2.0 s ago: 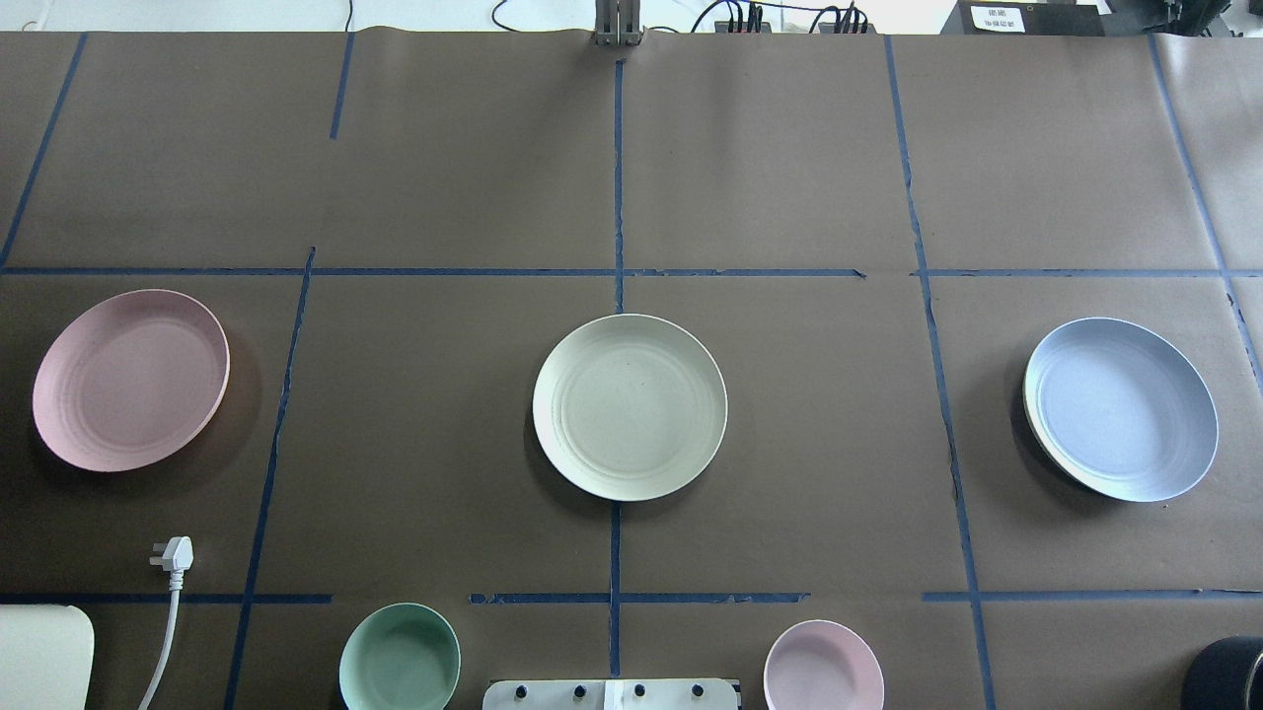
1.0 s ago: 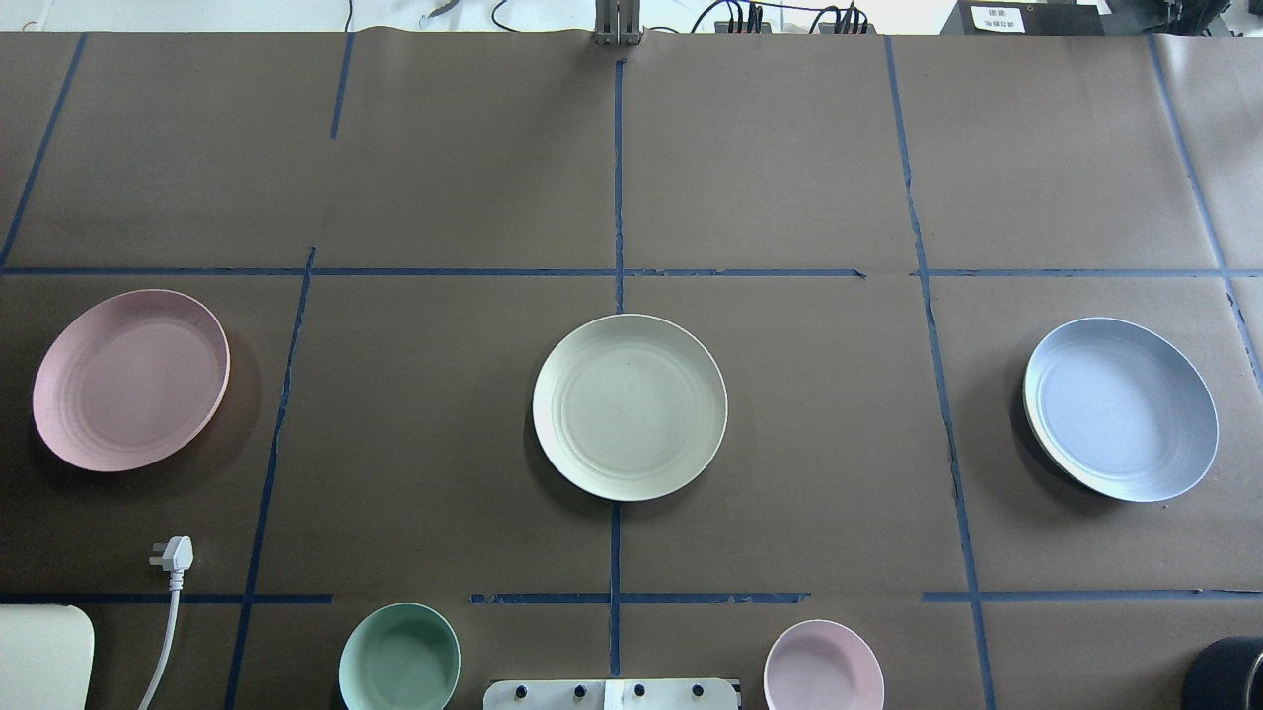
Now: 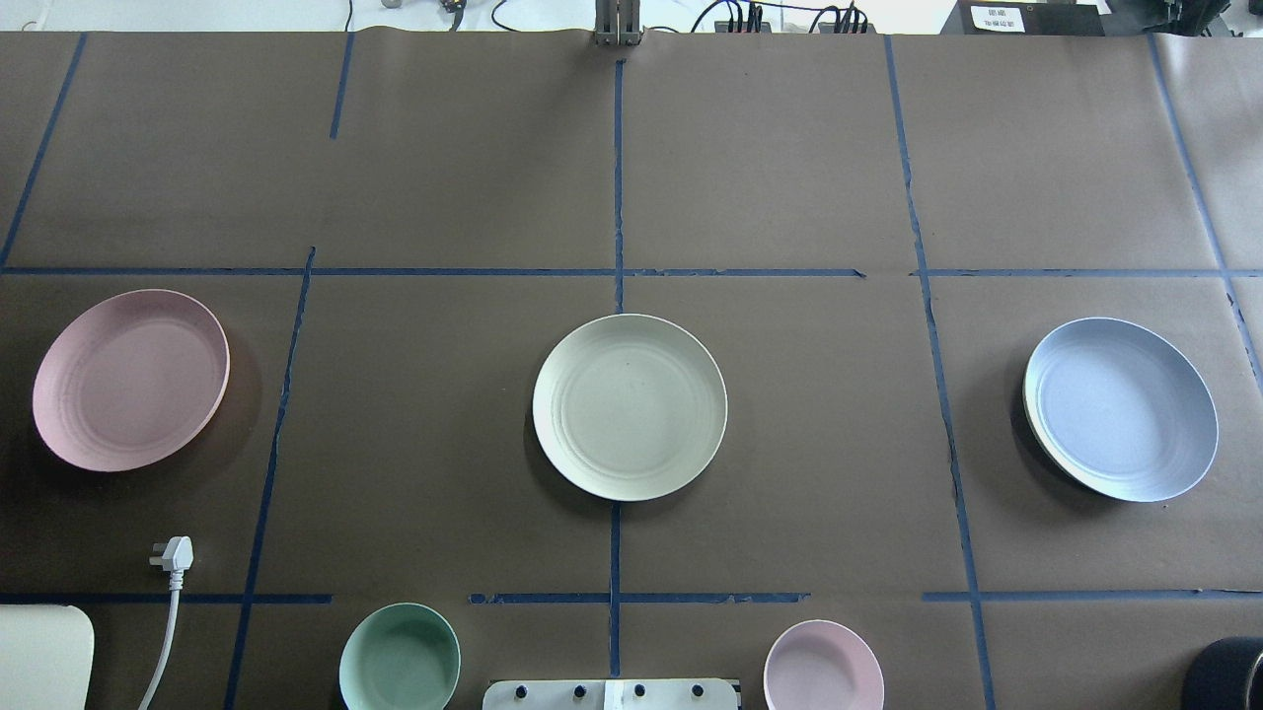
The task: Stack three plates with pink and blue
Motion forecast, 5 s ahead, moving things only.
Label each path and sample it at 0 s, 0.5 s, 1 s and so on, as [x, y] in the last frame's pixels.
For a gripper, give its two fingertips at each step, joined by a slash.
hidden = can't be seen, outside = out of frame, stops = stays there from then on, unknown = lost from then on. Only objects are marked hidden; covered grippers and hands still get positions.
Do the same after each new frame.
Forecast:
pink plate: [130, 381] [140, 374] [149, 368] [159, 362] [377, 318] [568, 366] [626, 408] stops
blue plate: [1121, 408] [1121, 408] [1121, 408] [1121, 408] [1121, 408] [1121, 408] [1121, 408] [1121, 408] [1121, 408] [1121, 408] [1056, 390]
robot's left gripper: outside outside/[52, 348] [29, 375]/[80, 368] [77, 368]/[85, 367] [271, 308]/[274, 307] [508, 384]/[511, 384] [530, 404]/[536, 403] [502, 383]/[558, 374] [490, 365]/[555, 353] stops
robot's right gripper: outside outside outside outside outside outside outside [1239, 322]/outside [1185, 367]/[1239, 360] [1166, 391]/[1201, 388] [1135, 376]/[1139, 376]

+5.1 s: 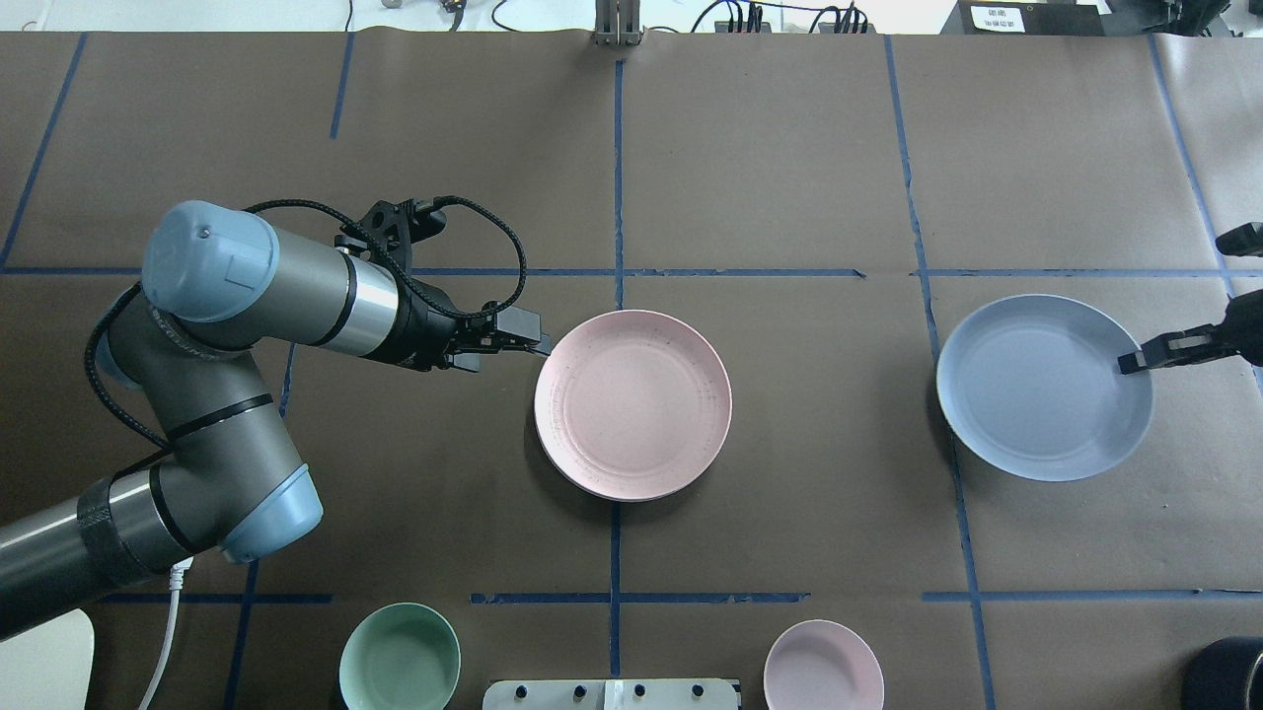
blue plate: [1044, 387] [840, 380] [690, 378] [660, 391] [631, 402] stops
robot's left gripper: [486, 365]/[551, 350] [478, 349]/[542, 332] [472, 341]/[536, 324] [465, 341]/[529, 324] [361, 316]/[423, 300] [137, 251]/[200, 252] outside outside outside outside outside
robot's right gripper: [1115, 369]/[1119, 369] [889, 362]/[893, 363] [724, 390]/[728, 392] [706, 392]/[732, 400] [840, 304]/[899, 330] [1096, 276]/[1159, 281] outside outside outside stops

